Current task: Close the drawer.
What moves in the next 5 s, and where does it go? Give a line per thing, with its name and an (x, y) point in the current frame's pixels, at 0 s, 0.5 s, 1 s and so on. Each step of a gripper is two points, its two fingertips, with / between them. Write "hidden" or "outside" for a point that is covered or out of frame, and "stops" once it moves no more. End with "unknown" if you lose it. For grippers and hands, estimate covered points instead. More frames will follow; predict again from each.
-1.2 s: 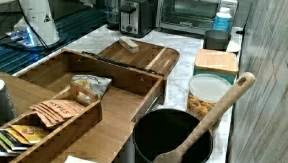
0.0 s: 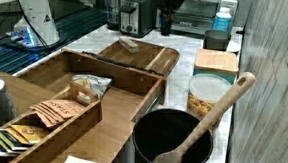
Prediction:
wooden drawer with black handle: (94, 87) (94, 87) (94, 87) (94, 87) (94, 87) (93, 87) (89, 90) (85, 93) (78, 100) (65, 111) (51, 123)
silver chip bag: (91, 86) (91, 86) (91, 86) (91, 86) (91, 86) (90, 87) (86, 90) (82, 92) (80, 94) hidden hidden
black robot gripper: (163, 35)/(167, 35) (140, 51)/(143, 51) (125, 59)/(129, 59) (125, 58)/(129, 59) (126, 60)/(130, 61) (125, 63)/(129, 63) (118, 66)/(122, 67) (112, 70)/(115, 70) (105, 75)/(109, 76) (99, 85)/(103, 86) (93, 94)/(98, 95)

